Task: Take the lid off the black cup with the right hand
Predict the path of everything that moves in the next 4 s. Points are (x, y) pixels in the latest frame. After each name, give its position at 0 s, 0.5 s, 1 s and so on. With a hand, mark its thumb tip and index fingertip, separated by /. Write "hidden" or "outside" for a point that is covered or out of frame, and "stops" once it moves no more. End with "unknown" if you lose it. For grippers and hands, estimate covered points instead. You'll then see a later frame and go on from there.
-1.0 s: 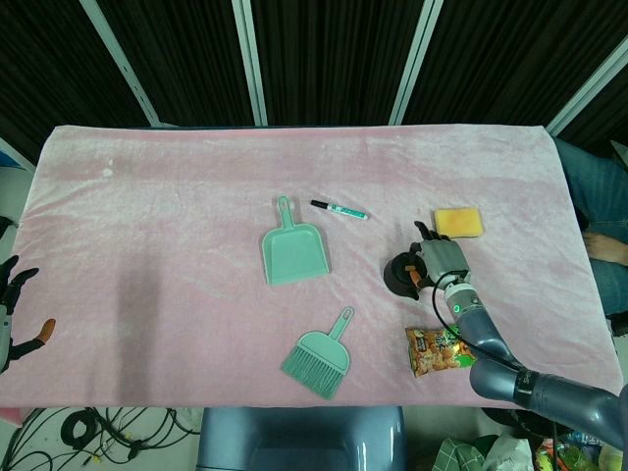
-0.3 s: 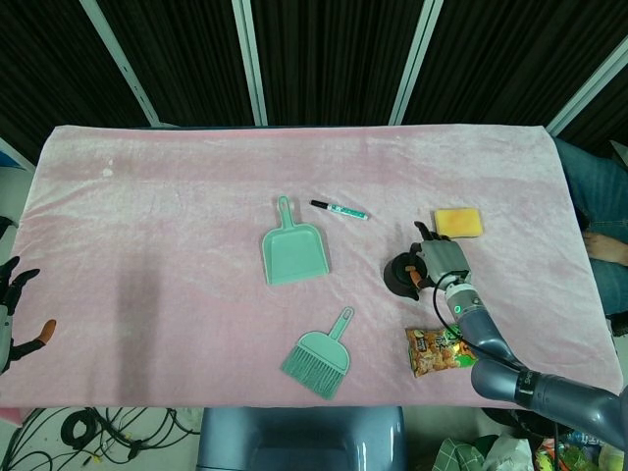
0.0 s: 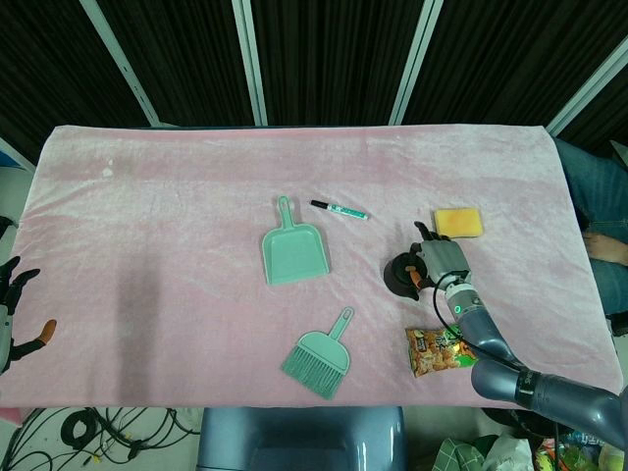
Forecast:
round black lid: (407, 267) (403, 267) (407, 254) (462, 249) (478, 247) (475, 254) stops
right robot hand: (412, 271)/(411, 260) (408, 271)/(407, 259) (412, 256)/(411, 247) (465, 251)/(466, 242) (482, 249)/(483, 240) (479, 256)/(480, 248) (479, 265)/(482, 239) (491, 258)/(499, 208) (506, 295)/(512, 238)

